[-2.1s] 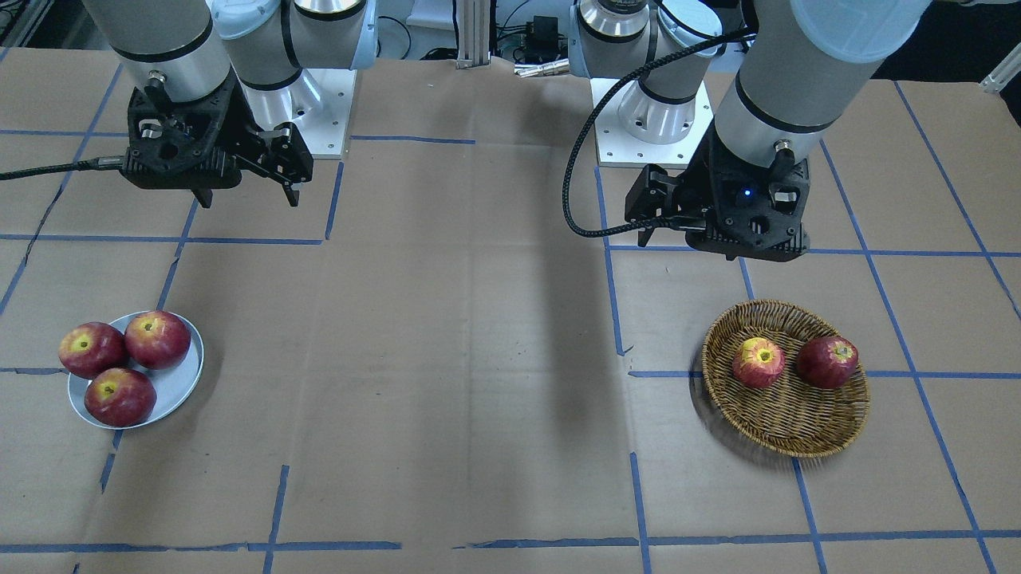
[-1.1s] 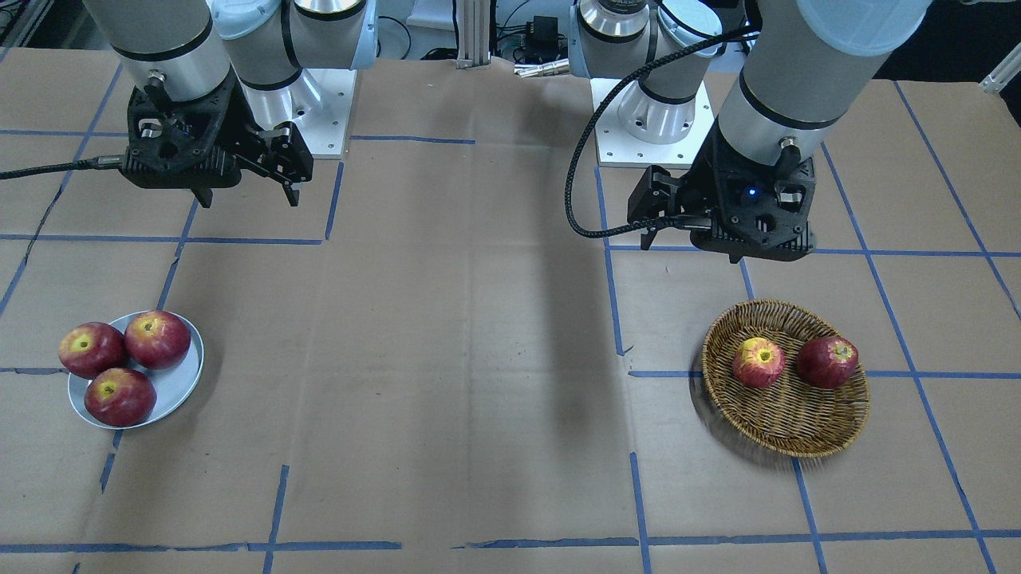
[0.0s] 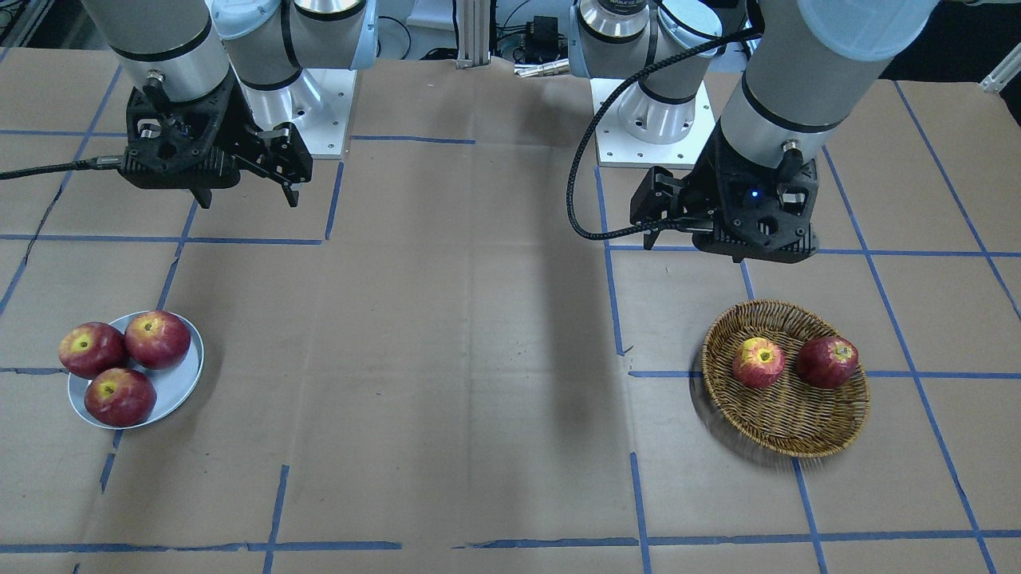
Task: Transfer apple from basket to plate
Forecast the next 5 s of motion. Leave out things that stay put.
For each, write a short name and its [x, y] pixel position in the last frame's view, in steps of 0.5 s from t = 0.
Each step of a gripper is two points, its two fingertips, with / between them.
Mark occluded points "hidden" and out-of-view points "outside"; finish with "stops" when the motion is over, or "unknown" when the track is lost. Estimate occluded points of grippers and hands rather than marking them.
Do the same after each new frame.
red-yellow apple: [758, 362] [758, 362] [758, 362] [758, 362] [758, 362] [758, 362] [758, 364] [732, 368] [693, 372] [593, 378] [474, 384]
robot's left gripper: [734, 245]/[654, 234] [747, 241]/[672, 232] [780, 311]/[714, 285] [796, 343]/[738, 311] [807, 358]/[751, 330] [792, 364]/[738, 341] [782, 371]/[731, 351] [770, 375]/[736, 363] [738, 380]/[703, 369] [596, 370]/[560, 364] [498, 386]/[463, 382]

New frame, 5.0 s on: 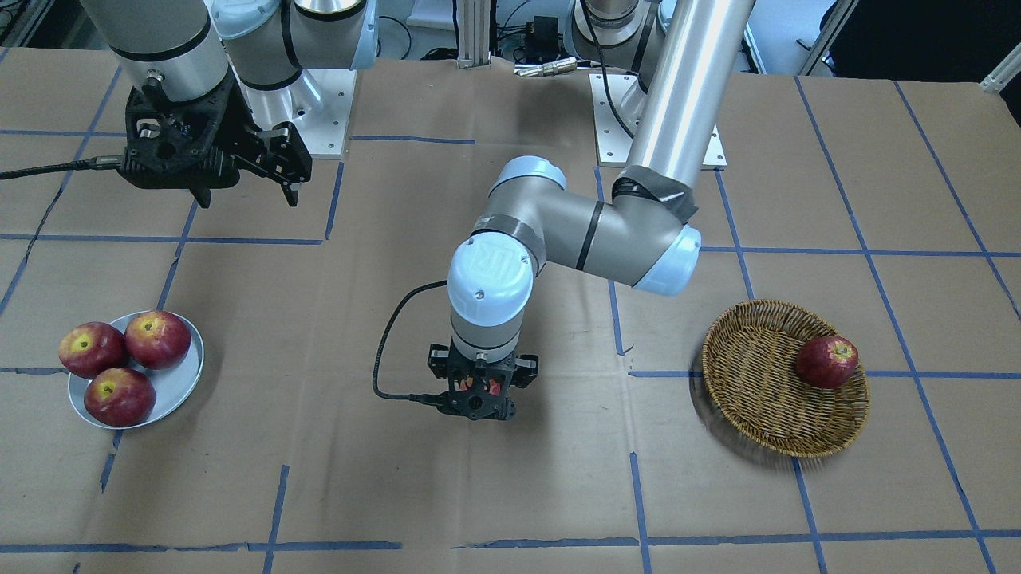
robot's left gripper: [500, 386]/[465, 382] [480, 383]/[446, 378] [481, 380]/[446, 375] [494, 379]/[436, 371] [573, 347]/[505, 338] [731, 276]/[653, 263] [757, 246]/[676, 231] [737, 245]/[658, 228] [763, 247]/[681, 236] [761, 252]/[680, 241] [754, 249]/[674, 238]
robot's right gripper: [294, 203]/[215, 205] [293, 204]/[214, 205] [292, 203]/[212, 205] [291, 204]/[212, 206] [293, 218]/[214, 221] [307, 242]/[228, 244] [393, 279]/[314, 281] [479, 330]/[406, 329] [492, 362]/[427, 362] [490, 377]/[430, 378] [489, 379]/[432, 379]

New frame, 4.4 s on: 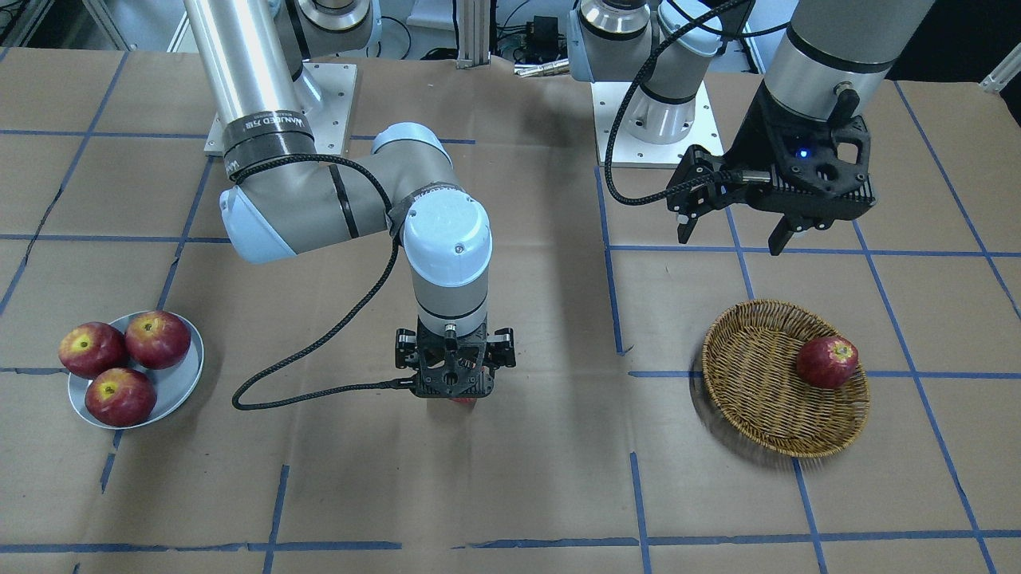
red-yellow apple: [463, 378] hidden hidden hidden [373, 350] [275, 347] [177, 343] [88, 340] [94, 343] [99, 343] [102, 345]
robot's right gripper: [490, 375]/[430, 376] [490, 379]/[431, 380] [482, 379]/[441, 380] [471, 374]/[431, 374] [354, 341]/[307, 344] [184, 325]/[135, 333] [114, 329]/[69, 337] [123, 339]/[81, 348] [129, 339]/[83, 348] [130, 332]/[61, 345] [113, 319]/[32, 335]

